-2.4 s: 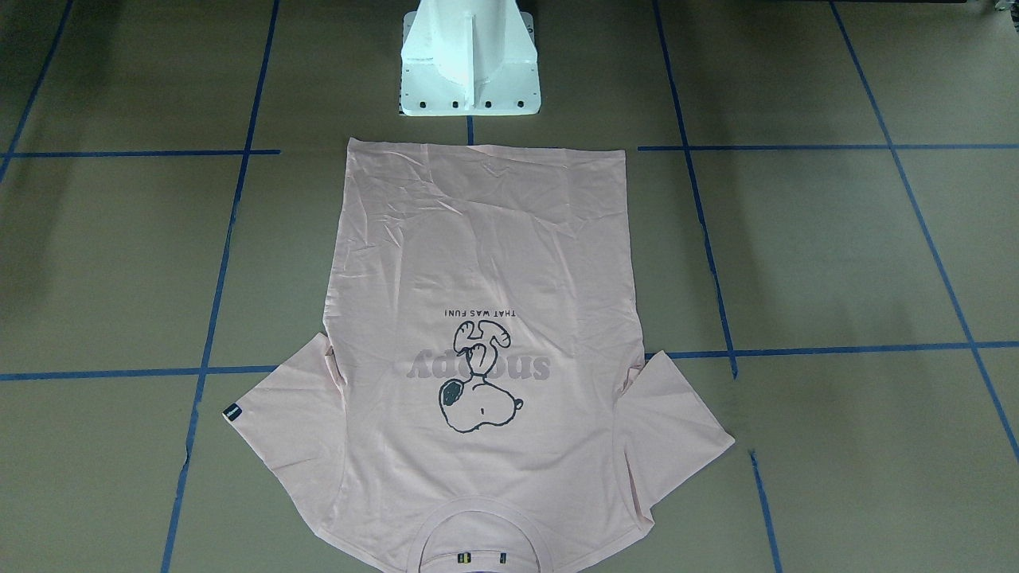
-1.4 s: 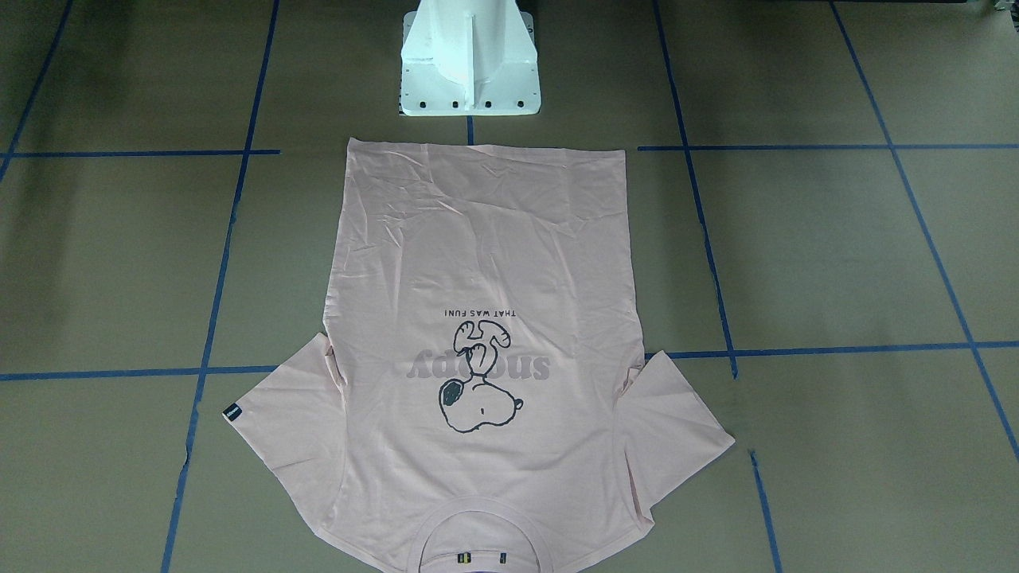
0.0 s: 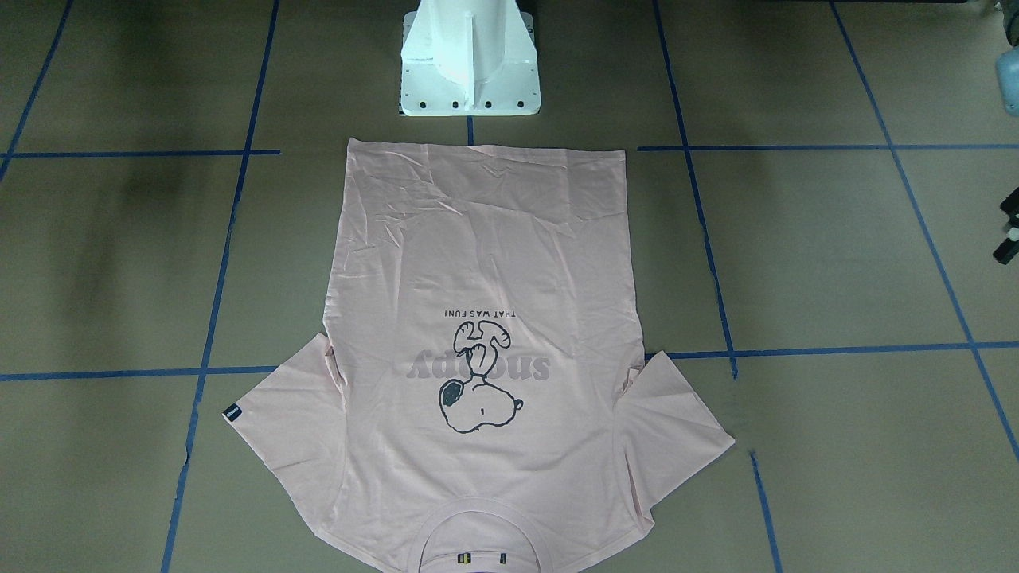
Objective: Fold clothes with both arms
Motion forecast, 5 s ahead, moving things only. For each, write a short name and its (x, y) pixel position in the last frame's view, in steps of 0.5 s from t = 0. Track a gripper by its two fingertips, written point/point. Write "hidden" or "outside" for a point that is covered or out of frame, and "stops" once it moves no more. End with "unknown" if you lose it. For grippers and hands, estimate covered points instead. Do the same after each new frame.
robot's left gripper: outside/(1003, 262) outside/(953, 269) stops
robot's right gripper: outside (115, 396)/(58, 397) (212, 410)/(173, 408) (235, 416)/(202, 414) (240, 422)/(209, 421) (244, 421)/(215, 419) (246, 419)/(219, 417) (243, 420)/(241, 420) (287, 425)/(285, 425) (351, 427)/(349, 426) (370, 430)/(367, 430)

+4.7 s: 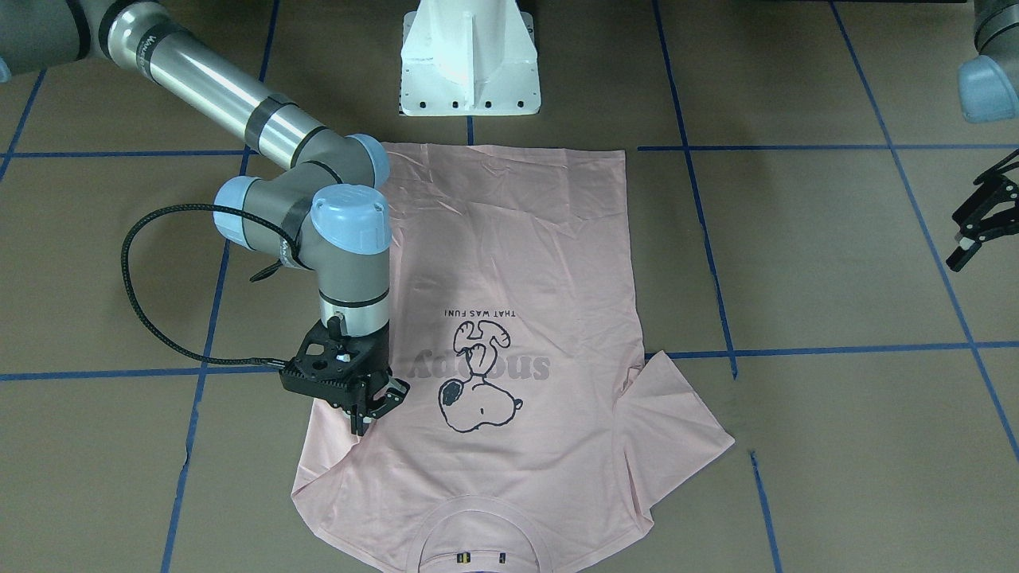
robot's left gripper: outside/(954, 270) outside/(954, 270) (971, 313)/(899, 285) (851, 356)/(814, 349) (794, 421)/(758, 417) (749, 438)/(716, 435) (746, 444)/(717, 443) (742, 446)/(717, 445) (728, 442)/(713, 441) (711, 438)/(710, 438) (681, 428)/(680, 428)
robot's right gripper: (361, 431)/(359, 430) (383, 429)/(369, 426) (394, 424)/(332, 418) (233, 412)/(158, 422) (135, 367)/(58, 388) (130, 363)/(53, 383) stops

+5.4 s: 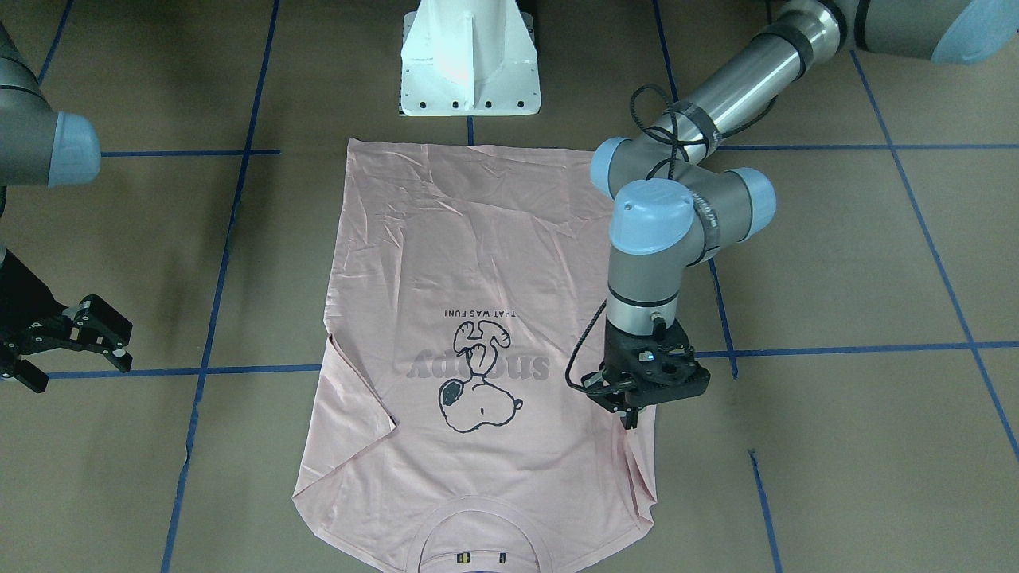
robot's left gripper: (632, 424)/(631, 425) (615, 422)/(600, 424) (625, 373)/(562, 377) (622, 283)/(562, 277) (632, 188)/(582, 183) (631, 159)/(599, 159) (635, 162)/(607, 163) (633, 163)/(607, 164) (628, 161)/(608, 162) (625, 159)/(607, 159) (618, 159)/(613, 159)
robot's right gripper: (128, 367)/(50, 386) (131, 369)/(53, 388) (217, 326)/(147, 340) (333, 221)/(275, 230) (361, 132)/(317, 133) (365, 117)/(323, 116) stops

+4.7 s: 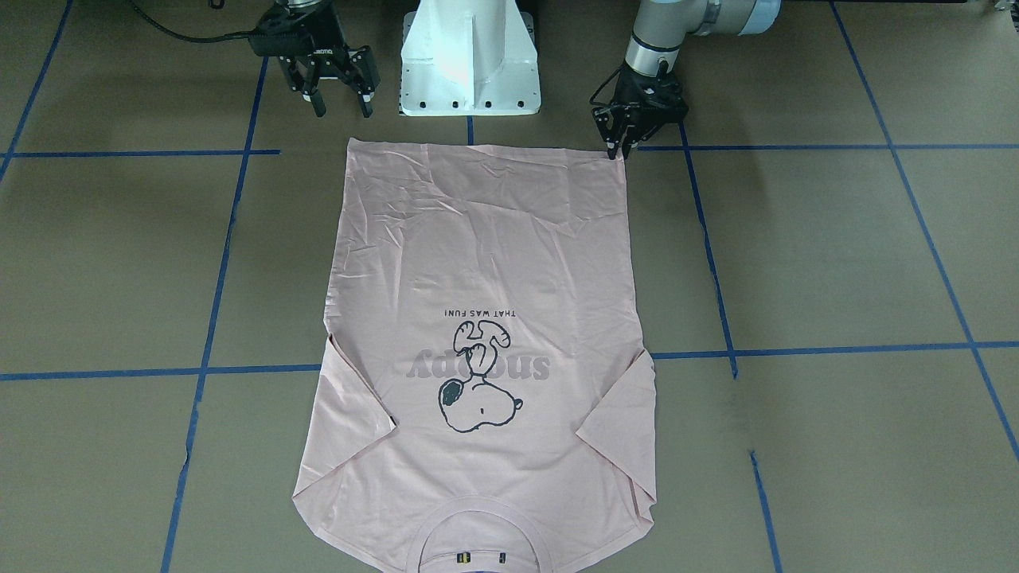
pink Snoopy T-shirt: (481, 368) (481, 368) (481, 368) (481, 368) (481, 368) (481, 367) (477, 354) (474, 301) (476, 216) (480, 252) (485, 288)
robot's left gripper: (623, 159)/(609, 159) (615, 158)/(614, 158) (608, 156)/(608, 156) (607, 156)/(606, 156) (606, 156)/(606, 156) (606, 156)/(606, 156) (600, 152)/(599, 152) (594, 65)/(593, 65) outside (626, 110)/(625, 110) (651, 221)/(650, 221)
robot's right gripper: (368, 116)/(325, 116) (372, 118)/(330, 117) (372, 140)/(340, 136) (368, 145)/(342, 142) (367, 146)/(343, 144) (360, 148)/(348, 146) (353, 145)/(352, 145) (319, 78)/(318, 78) (289, 25)/(288, 25) (319, 108)/(318, 108) (310, 226)/(309, 226)

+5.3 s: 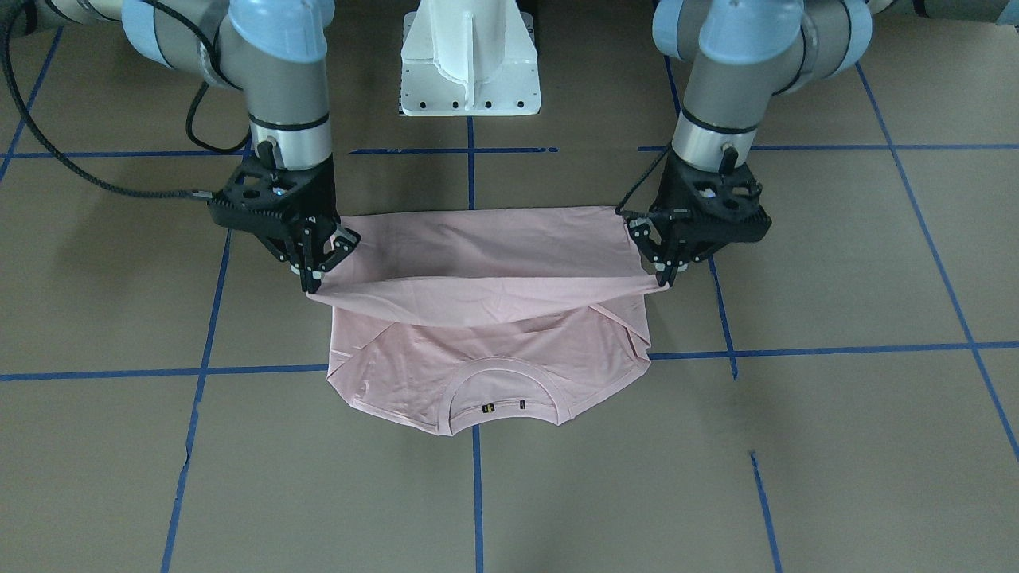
pink Snoopy T-shirt: (487, 307) (489, 310) (490, 314) (489, 314) (488, 314) (487, 314) (487, 314) (487, 314) (492, 314) (512, 326) (550, 351)
robot's left gripper: (663, 281)/(662, 281) (669, 360)/(668, 360) (660, 360)/(659, 360) (659, 358)/(658, 358) (678, 344)/(638, 340) (677, 258)/(625, 250) (637, 230)/(617, 228) (630, 226)/(612, 224) (621, 225)/(621, 225) (665, 261)/(665, 261) (724, 364)/(723, 364)
robot's right gripper: (313, 288)/(312, 287) (332, 360)/(331, 360) (325, 372)/(324, 372) (324, 373)/(323, 372) (343, 372)/(304, 369) (339, 349)/(274, 349) stops

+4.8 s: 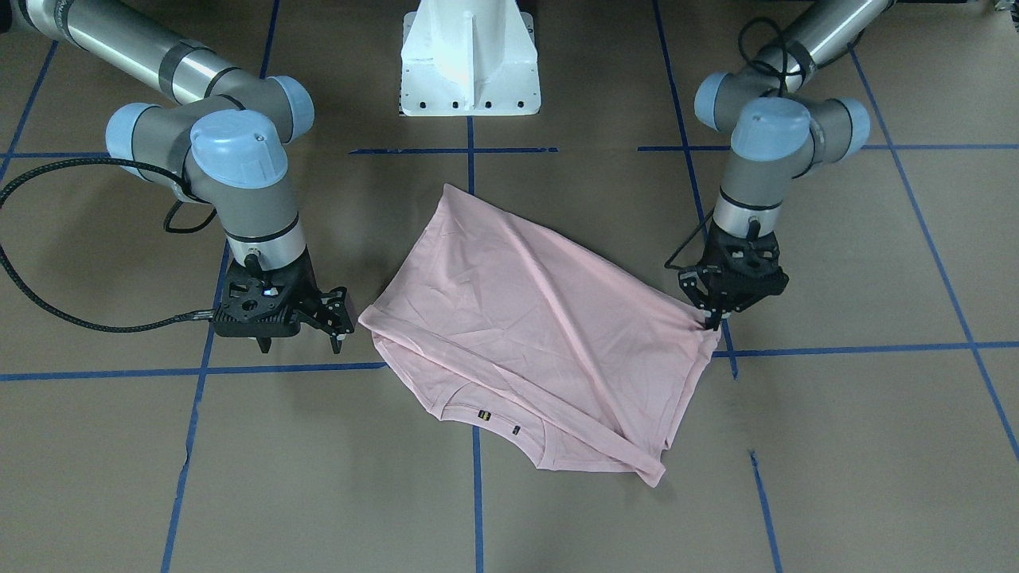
pink Snoopy T-shirt: (540, 344) (571, 368) (602, 392) (618, 404) (618, 404) (618, 404) (612, 403) (580, 396) (548, 385) (517, 363) (485, 341)
robot's left gripper: (709, 324)/(709, 324) (781, 452)/(781, 452) (827, 476)/(792, 471) (841, 466)/(771, 451) (840, 464)/(771, 451) (839, 464)/(769, 451) (839, 464)/(769, 451) (837, 464)/(767, 451) (826, 460)/(757, 448) (819, 458)/(751, 445) (816, 452)/(748, 439)
robot's right gripper: (336, 349)/(272, 349) (336, 349)/(272, 349) (352, 352)/(289, 350) (456, 385)/(402, 375) (501, 379)/(459, 373) (494, 376)/(459, 372) (480, 373)/(474, 372) (467, 367)/(466, 367) (405, 317)/(404, 317) (384, 251)/(383, 251) (373, 247)/(372, 247)

